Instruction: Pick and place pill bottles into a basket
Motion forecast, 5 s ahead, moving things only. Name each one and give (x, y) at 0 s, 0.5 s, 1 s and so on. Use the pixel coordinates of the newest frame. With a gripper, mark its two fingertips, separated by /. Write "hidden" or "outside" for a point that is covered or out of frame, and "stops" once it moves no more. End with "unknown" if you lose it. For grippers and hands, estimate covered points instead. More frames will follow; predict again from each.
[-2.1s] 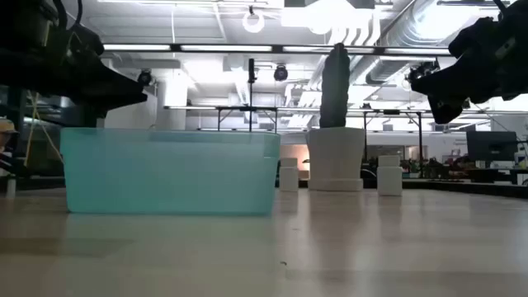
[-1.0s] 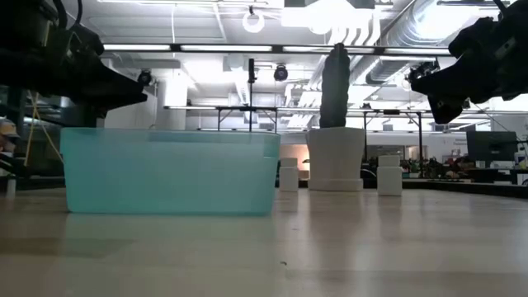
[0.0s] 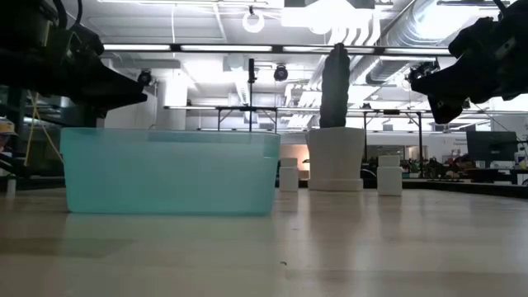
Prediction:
robot's left gripper: (146, 100)/(142, 89) (146, 100)/(142, 89) (146, 99)/(142, 89) (145, 103)/(145, 86) (148, 94)/(147, 75) (148, 91)/(147, 72) (148, 91)/(147, 72) (147, 96)/(147, 77) stops
robot's right gripper: (414, 89)/(414, 89) (414, 89)/(414, 89) (414, 89)/(414, 89) (402, 78)/(402, 78) (401, 56)/(399, 71) (388, 62)/(392, 78) (365, 63)/(375, 77) (360, 77)/(377, 90) (367, 117)/(387, 121) (367, 142)/(393, 142) (374, 162)/(402, 159)

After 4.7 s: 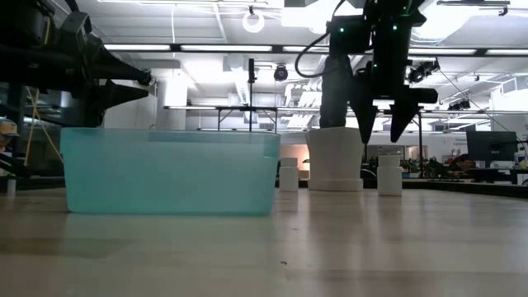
white pill bottle: (389, 176) (389, 176) (389, 176) (389, 176) (389, 176) (390, 176) (377, 163) (347, 133) (319, 109) (289, 92) hidden
robot's right gripper: (368, 145)/(394, 143) (372, 166)/(399, 165) (371, 179)/(399, 180) (375, 181)/(399, 181) (380, 181)/(397, 181) (383, 181)/(399, 181) (365, 166)/(380, 168) (333, 130)/(346, 134) (314, 104)/(319, 109) (280, 85)/(286, 93) (242, 90)/(248, 95)

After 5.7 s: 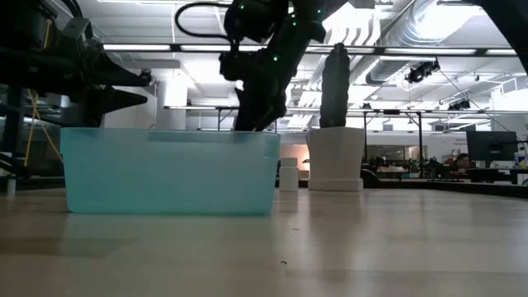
robot's right gripper: (236, 142)/(241, 144) (236, 162)/(241, 163) (242, 166)/(247, 167) (243, 166)/(249, 168) (218, 110)/(227, 116) (243, 84)/(252, 88) (195, 68)/(207, 76) (274, 77)/(285, 88) (371, 57)/(378, 75) (502, 67)/(523, 80) outside

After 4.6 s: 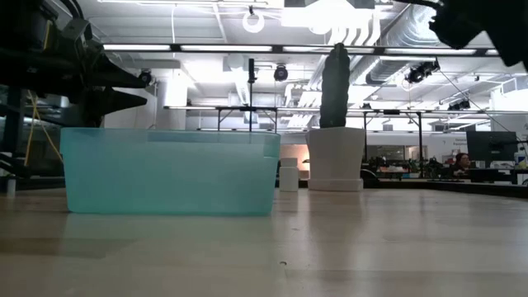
white pill bottle: hidden hidden hidden hidden hidden hidden hidden hidden (262, 72) (236, 112) (247, 134)
robot's right gripper: (517, 66)/outside outside outside outside outside outside (408, 118)/(425, 126) (314, 60)/(326, 71) (252, 71)/(262, 81) (228, 111)/(239, 122) (238, 137)/(250, 142)

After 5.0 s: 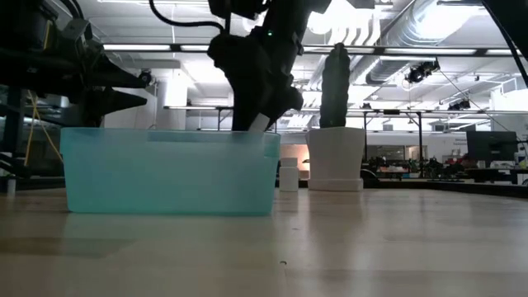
white pill bottle: (247, 134) (234, 126) (237, 136) hidden hidden hidden hidden hidden hidden hidden hidden
robot's right gripper: (238, 137)/(250, 142) (226, 130)/(234, 135) (231, 145)/(235, 147) (242, 158)/(245, 159) (244, 161)/(247, 162) (231, 145)/(236, 148) (228, 106)/(242, 110) (255, 125)/(274, 126) (275, 155)/(293, 151) (280, 170)/(297, 166) (281, 174)/(298, 169)

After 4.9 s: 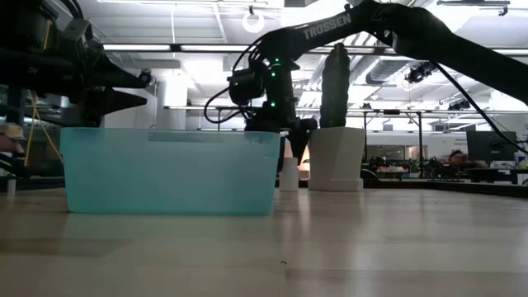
white pill bottle: (289, 175) (289, 175) (290, 174) (292, 174) (282, 152) (271, 114) (261, 117) (251, 120) (243, 123) hidden hidden
robot's right gripper: (281, 173)/(298, 168) (281, 174)/(298, 170) (286, 173)/(295, 171) (291, 168)/(299, 166) (283, 144)/(291, 144) (270, 105)/(279, 108) (238, 61)/(251, 72) (226, 75)/(246, 86) (238, 127)/(259, 134) (246, 137)/(265, 142) (243, 136)/(268, 143)

